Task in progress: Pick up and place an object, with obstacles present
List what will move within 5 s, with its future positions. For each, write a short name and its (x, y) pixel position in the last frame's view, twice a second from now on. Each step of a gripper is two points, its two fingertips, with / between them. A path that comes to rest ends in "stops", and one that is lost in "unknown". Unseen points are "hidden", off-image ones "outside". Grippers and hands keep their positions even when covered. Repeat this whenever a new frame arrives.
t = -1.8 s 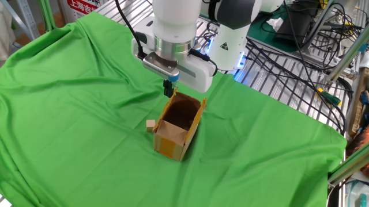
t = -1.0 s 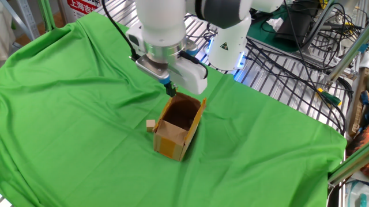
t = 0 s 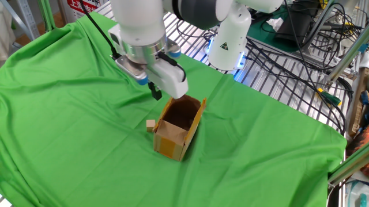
gripper: (158, 97)/(158, 97) (153, 98)/(153, 98) (152, 98)/(152, 98) (151, 99)/(151, 99) (151, 99)/(151, 99) (150, 102)/(150, 102) (147, 103)/(147, 103) (147, 106)/(147, 106) (147, 110)/(147, 110) stops

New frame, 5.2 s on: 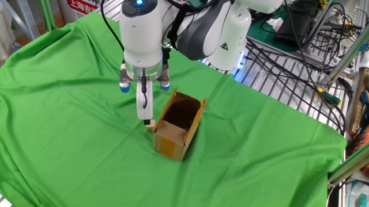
gripper: (147, 110)/(147, 110) (148, 101)/(148, 123) (147, 104)/(145, 125) (144, 104)/(142, 125) (144, 104)/(142, 125) (145, 105)/(143, 125) (147, 108)/(144, 128) (149, 111)/(147, 131) (151, 115)/(149, 135) stops

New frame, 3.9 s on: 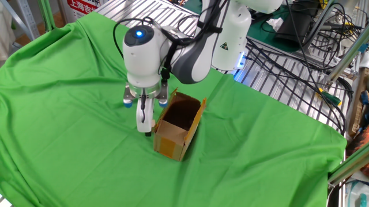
gripper: (151, 115)/(149, 135) (151, 115)/(150, 135) (151, 116)/(150, 135) (151, 117)/(150, 136) (151, 117)/(150, 136) (151, 117)/(150, 136) (151, 117)/(150, 136) (151, 123)/(150, 129) (149, 117)/(149, 122) (147, 114)/(148, 120) (148, 111)/(149, 117)

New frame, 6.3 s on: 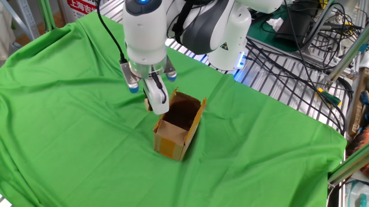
small wooden cube: (150, 105) (150, 104) (150, 105) (151, 104) (157, 103) (168, 102) (182, 103) (196, 105) (204, 112) (206, 118) (210, 123)
gripper: (149, 102)/(152, 109) (148, 102)/(152, 108) (148, 103)/(153, 108) (148, 102)/(153, 107) (152, 102)/(157, 107) (168, 100)/(173, 106) (181, 99)/(186, 104) (192, 102)/(197, 107) (202, 109)/(207, 115) (204, 115)/(209, 121) (208, 122)/(212, 128)

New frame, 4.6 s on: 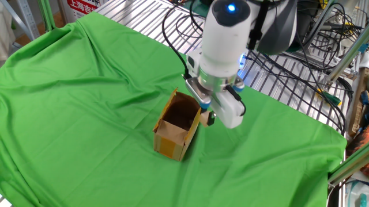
small wooden cube: (206, 119) (210, 124) (211, 127) (211, 130) (211, 131) (213, 131) (214, 131) (218, 134) (218, 141) (219, 147) (218, 151)
gripper: (204, 114)/(208, 120) (208, 122)/(212, 128) (211, 127)/(214, 133) (211, 129)/(213, 136) (210, 128)/(212, 135) (212, 128)/(214, 135) (213, 128)/(215, 135) (216, 130)/(219, 136) (216, 139)/(219, 145) (217, 142)/(219, 149) (217, 147)/(219, 154)

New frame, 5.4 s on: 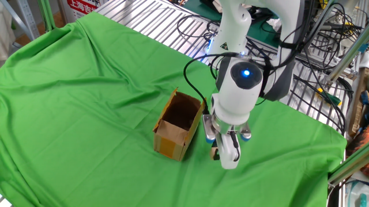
small wooden cube: (216, 154) (214, 158) (213, 161) stops
gripper: (214, 151)/(216, 158) (214, 152)/(215, 158) (214, 152)/(215, 158) (214, 151)/(216, 159) (213, 142)/(218, 165) (213, 138)/(219, 161) (212, 131)/(221, 155) (206, 125)/(220, 147) (201, 117)/(218, 138) (192, 112)/(212, 132) (184, 108)/(205, 127)

